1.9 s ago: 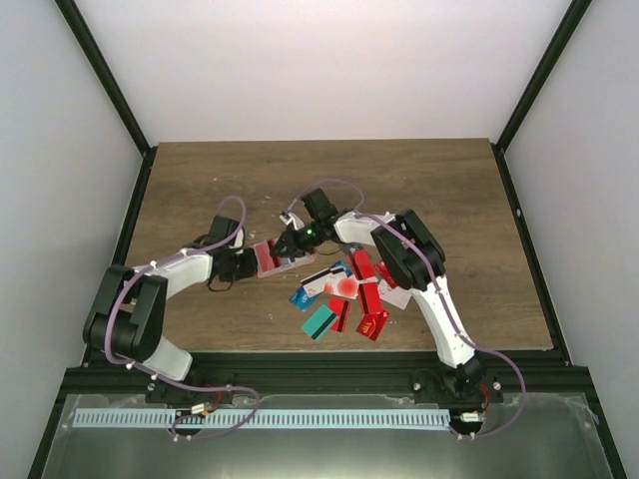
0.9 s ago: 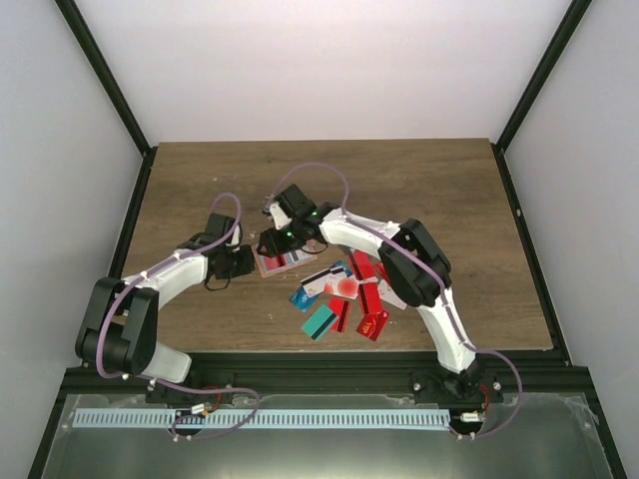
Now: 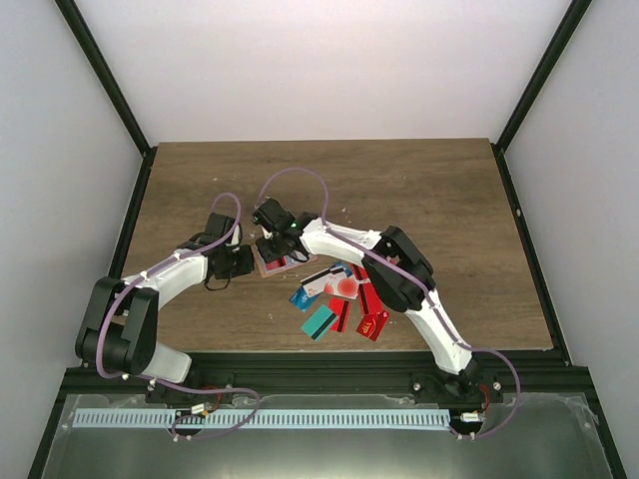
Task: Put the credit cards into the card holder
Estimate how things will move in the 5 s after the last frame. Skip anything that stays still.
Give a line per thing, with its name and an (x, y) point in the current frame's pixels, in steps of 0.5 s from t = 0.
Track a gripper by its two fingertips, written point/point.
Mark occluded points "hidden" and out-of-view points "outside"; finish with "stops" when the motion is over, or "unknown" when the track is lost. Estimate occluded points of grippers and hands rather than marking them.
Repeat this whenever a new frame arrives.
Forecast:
red card with black stripe: (275, 256) (275, 256) (276, 256) (284, 252) (287, 252) (292, 252) (294, 251) (296, 251) (298, 250) stops
robot's left gripper: (248, 265)/(251, 264) (248, 265)/(251, 264) (251, 258)/(256, 256) (255, 255)/(266, 252) (263, 254)/(274, 250) (268, 253)/(279, 248) (272, 254)/(281, 248) (278, 251)/(284, 247) (283, 246)/(285, 244) stops
robot's right gripper: (262, 253)/(273, 247) (268, 250)/(273, 247) (272, 247)/(272, 247) (283, 242)/(283, 242) (283, 243)/(283, 243) (291, 242)/(291, 242) (289, 241)/(289, 241) (290, 241)/(290, 241) (289, 240)/(289, 240) (290, 240)/(296, 241) (300, 233)/(307, 233)

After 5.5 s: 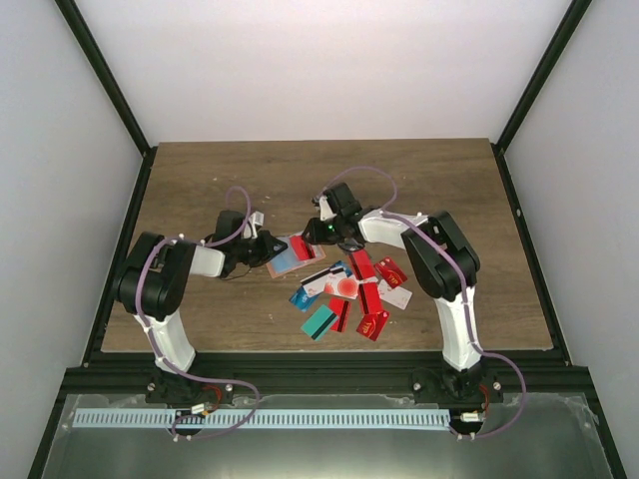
pink card holder with clear sleeves: (295, 255) (295, 255) (295, 255) (294, 255) (290, 254) (287, 254) (277, 255) (271, 257) (267, 259) stops
red card with black stripe: (303, 247) (301, 249) (295, 251) (288, 253) (283, 252) (278, 252) (270, 251) (266, 253) (263, 255) hidden hidden
robot's left gripper: (286, 245)/(286, 245) (285, 247)/(288, 245) (285, 248)/(289, 244) (284, 252)/(288, 249) (282, 255)/(284, 253) (279, 251)/(279, 250) (269, 250)/(269, 250) (269, 256)/(269, 256) (265, 253)/(267, 253) (268, 257)/(278, 257) (277, 259)/(289, 260)
robot's right gripper: (303, 237)/(310, 237) (300, 239)/(307, 239) (295, 244)/(300, 244) (290, 248)/(294, 248) (287, 252)/(290, 252) (289, 252)/(292, 252) (302, 241)/(311, 241) (293, 236)/(301, 235) (290, 262)/(295, 262) (292, 263)/(297, 263) (312, 253)/(317, 253)

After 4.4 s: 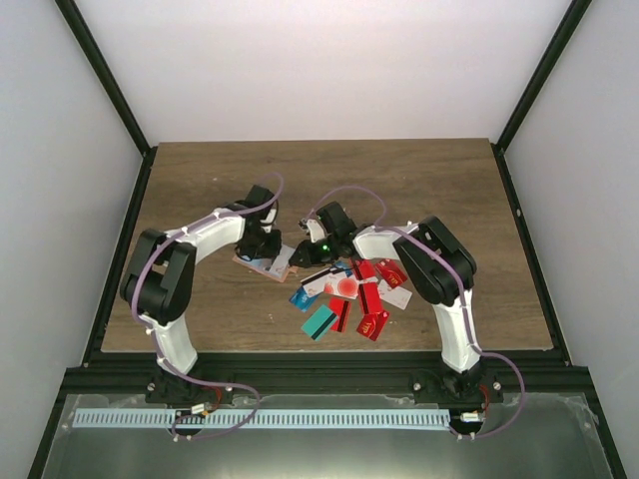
red card with gold lettering: (372, 323) (372, 323) (372, 323) (372, 323) (372, 323) (370, 324) (355, 340) (347, 347) stops
robot's left gripper: (267, 255)/(275, 254) (273, 258)/(285, 259) (287, 265)/(297, 265) (258, 250)/(273, 248) (261, 267)/(276, 265) (267, 274)/(283, 272) (266, 266)/(283, 264) (290, 279)/(305, 281) (316, 312)/(327, 317) (325, 332)/(334, 337) (331, 344)/(339, 349)
robot's right gripper: (290, 263)/(294, 263) (309, 254)/(314, 254) (312, 251)/(317, 251) (326, 259)/(333, 259) (359, 300)/(378, 302) (365, 302)/(385, 304) (347, 323)/(367, 320) (344, 333)/(366, 331) (354, 354)/(372, 361) (349, 351)/(362, 359) (348, 350)/(354, 355)

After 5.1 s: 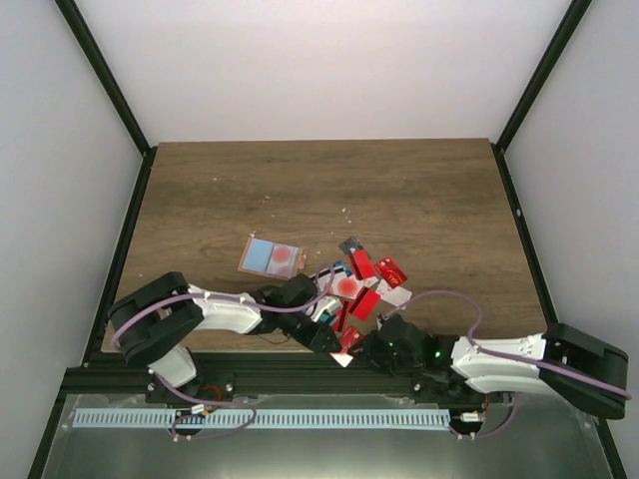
pink card holder with clear sleeves: (272, 258) (272, 258) (272, 258) (272, 258) (273, 259) (281, 261) stops
red card with gold lettering: (346, 347) (346, 346) (340, 290) (293, 250) (279, 249) (287, 252) (291, 254) stops
robot's left gripper: (333, 346)/(341, 350) (337, 347)/(343, 350) (304, 280)/(315, 282) (233, 251)/(243, 247) (235, 253)/(242, 250) (253, 261)/(259, 258) (250, 264)/(255, 262) (251, 263)/(256, 261) (252, 262)/(256, 260) (249, 262)/(253, 260) (247, 263)/(251, 262)
robot's right gripper: (348, 351)/(353, 355) (348, 350)/(349, 350) (347, 302)/(347, 302) (290, 251)/(290, 251) (281, 255)/(281, 255) (292, 255)/(292, 255) (295, 255)/(295, 255) (295, 258)/(295, 258) stops

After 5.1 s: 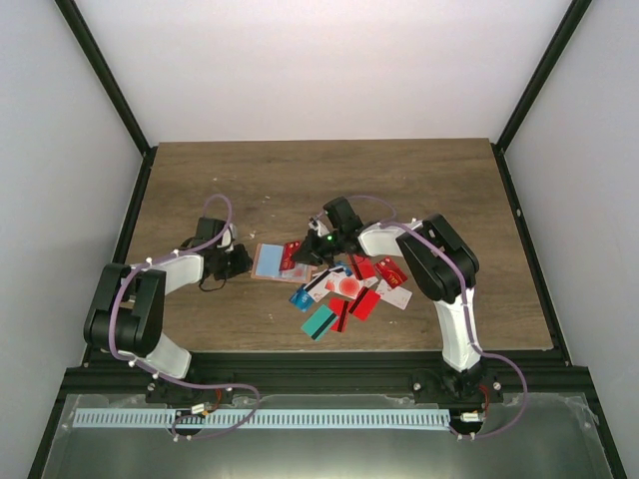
pink card holder with clear sleeves: (283, 263) (283, 263) (282, 263) (280, 263) (279, 269) (279, 269) (279, 269) (286, 269) (293, 270) (299, 270) (300, 270)
red card with gold lettering: (291, 255) (290, 256) (286, 259) (284, 260) (281, 265) (275, 265) (273, 265) (280, 265) (287, 267) (293, 269) (294, 269)
robot's right gripper: (292, 259)/(292, 259) (291, 260)/(291, 260) (286, 264)/(286, 264) (284, 264)/(284, 265) (281, 270)/(281, 270) (275, 269)/(276, 269) (269, 268)/(276, 272) (270, 266)/(287, 272) (272, 267)/(292, 270) (280, 266)/(306, 264) (299, 257)/(306, 256)

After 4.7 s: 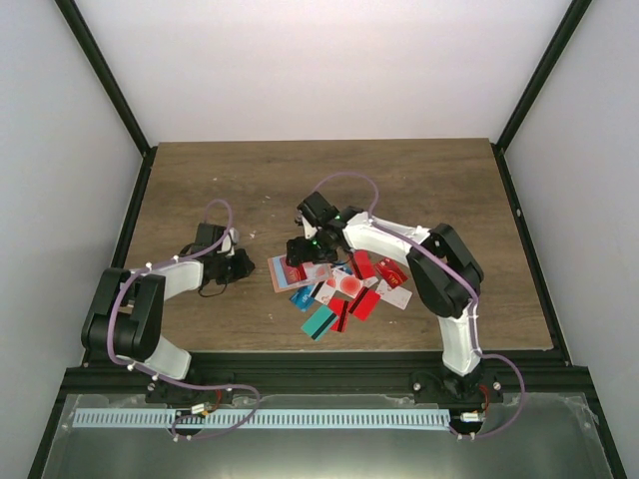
red card with gold lettering: (294, 269) (294, 269) (293, 269) (289, 271) (281, 273) (281, 272) (281, 272) (281, 272) (283, 271) hidden hidden
robot's left gripper: (252, 267)/(254, 266) (257, 269)/(259, 268) (261, 271)/(263, 270) (265, 270)/(266, 270) (265, 270)/(267, 270) (264, 273)/(266, 273) (258, 280)/(264, 278) (265, 282)/(272, 280) (269, 280)/(274, 278) (275, 271)/(281, 269) (293, 261)/(299, 260)
robot's right gripper: (287, 263)/(312, 260) (305, 256)/(305, 256) (304, 266)/(304, 266) (298, 270)/(298, 270) (287, 276)/(288, 276) (300, 261)/(309, 259) (311, 262)/(330, 256) (317, 268)/(328, 263) (317, 266)/(320, 265) stops

